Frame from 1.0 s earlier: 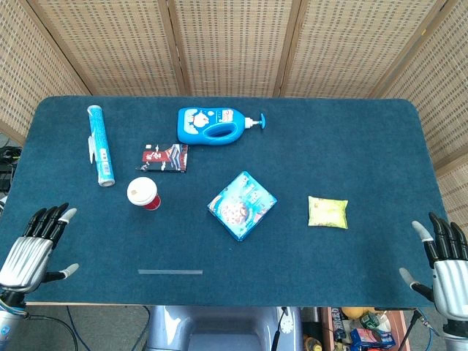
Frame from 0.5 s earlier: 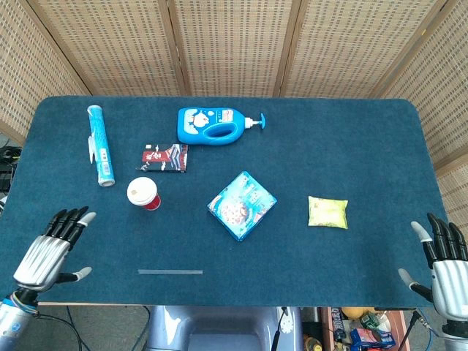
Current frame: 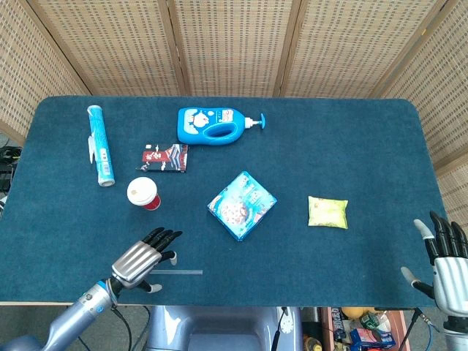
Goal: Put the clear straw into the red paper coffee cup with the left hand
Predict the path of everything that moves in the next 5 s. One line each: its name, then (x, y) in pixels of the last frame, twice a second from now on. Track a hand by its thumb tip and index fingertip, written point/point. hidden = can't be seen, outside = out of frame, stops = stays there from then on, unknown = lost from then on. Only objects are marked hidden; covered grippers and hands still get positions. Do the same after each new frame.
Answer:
clear straw: (170, 272) (170, 272) (170, 272) (170, 272) (170, 272) (170, 269) (173, 263) (180, 258) (166, 225) (127, 185) (109, 181)
left robot hand: (161, 287)/(174, 263) (188, 279)/(196, 265) (191, 278)/(197, 264) (192, 279)/(197, 266) (195, 279)/(200, 267) (195, 275)/(197, 268) (195, 272)/(197, 267) (200, 266)/(201, 260) (184, 227)/(183, 221) (125, 183)/(123, 178) (108, 174)/(106, 168)
right robot hand: (402, 268)/(415, 220) (401, 268)/(414, 220) (401, 268)/(413, 220) (400, 269)/(412, 221) (400, 268)/(412, 220) (401, 269)/(411, 221) (400, 269)/(411, 220) (399, 270)/(409, 221) (395, 270)/(406, 221) (393, 267)/(403, 218) (395, 265)/(405, 216)

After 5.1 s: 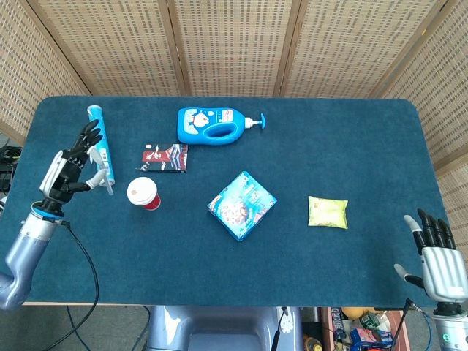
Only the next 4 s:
clear straw: (106, 181) (121, 178) (125, 177) (127, 178) (129, 181) (131, 185) (132, 190) stops
left robot hand: (105, 172)/(102, 166) (119, 167)/(117, 163) (121, 165)/(119, 161) (124, 168)/(122, 164) (126, 170)/(124, 167) (127, 175)/(126, 172) (128, 182)/(124, 162) (117, 198)/(108, 150) (90, 225)/(82, 171)

